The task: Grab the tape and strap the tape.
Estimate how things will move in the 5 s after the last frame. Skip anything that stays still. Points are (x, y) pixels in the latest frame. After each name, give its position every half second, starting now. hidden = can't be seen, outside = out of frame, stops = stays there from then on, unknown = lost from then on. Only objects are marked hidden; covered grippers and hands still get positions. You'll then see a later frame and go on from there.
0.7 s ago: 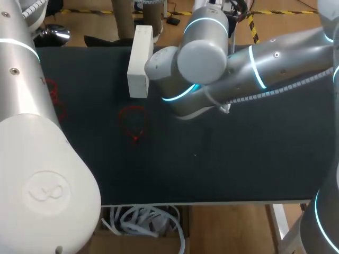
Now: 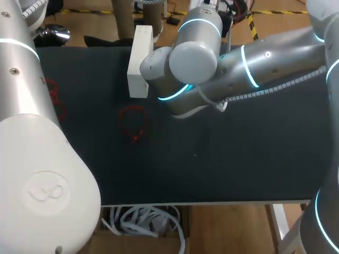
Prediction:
red cable tie: (228, 5) (227, 6) (226, 7) (225, 7) (224, 8) (223, 9) (222, 11) (220, 13) (218, 15) (215, 16) (212, 17)
robot's right gripper: outside outside outside outside outside outside outside (216, 0) (214, 2) (211, 2) (208, 1)

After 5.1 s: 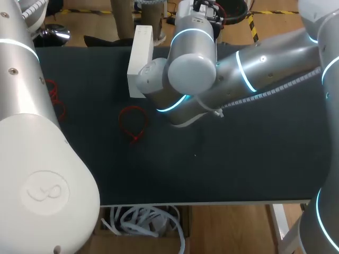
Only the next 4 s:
red cable tie: (211, 17) (211, 17) (213, 17) (213, 17) (212, 17) (211, 16) (212, 16) (203, 16) (165, 13)
robot's right gripper: (208, 1) (207, 1) (208, 1) (209, 1) (214, 8) (236, 19) (249, 15) stops

